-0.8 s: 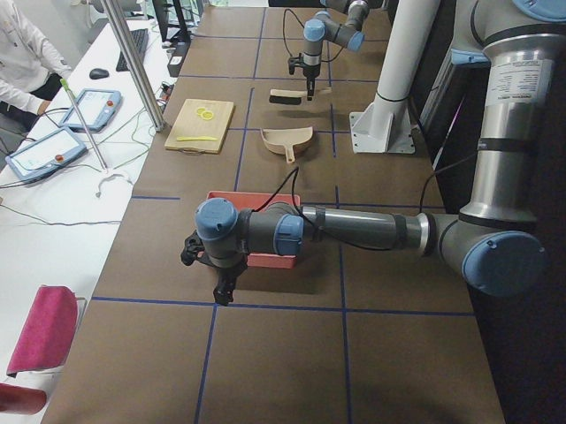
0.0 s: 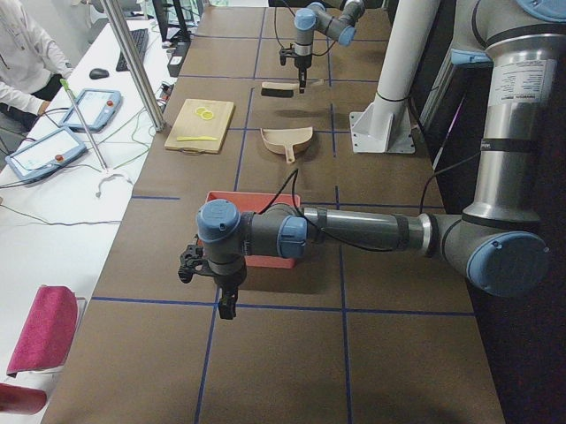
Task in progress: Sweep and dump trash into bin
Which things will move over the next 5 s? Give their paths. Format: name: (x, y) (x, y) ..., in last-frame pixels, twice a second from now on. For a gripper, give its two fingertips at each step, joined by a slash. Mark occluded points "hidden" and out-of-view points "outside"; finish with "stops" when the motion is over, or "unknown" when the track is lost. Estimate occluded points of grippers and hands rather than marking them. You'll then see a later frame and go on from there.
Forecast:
wooden hand brush with black bristles: (284, 88) (281, 72) (278, 57) (277, 44) (284, 44) (291, 43) stops
robot's left gripper: (232, 315)/(239, 283) (244, 307)/(253, 275) (251, 306)/(258, 274) (249, 304)/(257, 273) (249, 302)/(257, 271) (249, 302)/(257, 270) (249, 301)/(257, 270) (248, 301)/(256, 269) (249, 302)/(257, 270) (254, 306)/(261, 275) (257, 309)/(263, 277)
robot's right gripper: (305, 94)/(304, 91) (292, 76)/(291, 73) (286, 55)/(285, 52) (296, 48)/(296, 45) (306, 46)/(305, 44) (307, 48)/(307, 46) (305, 46)/(304, 40) (301, 33)/(300, 26) (295, 16)/(294, 9) (290, 9)/(289, 2) (289, 9)/(289, 2)

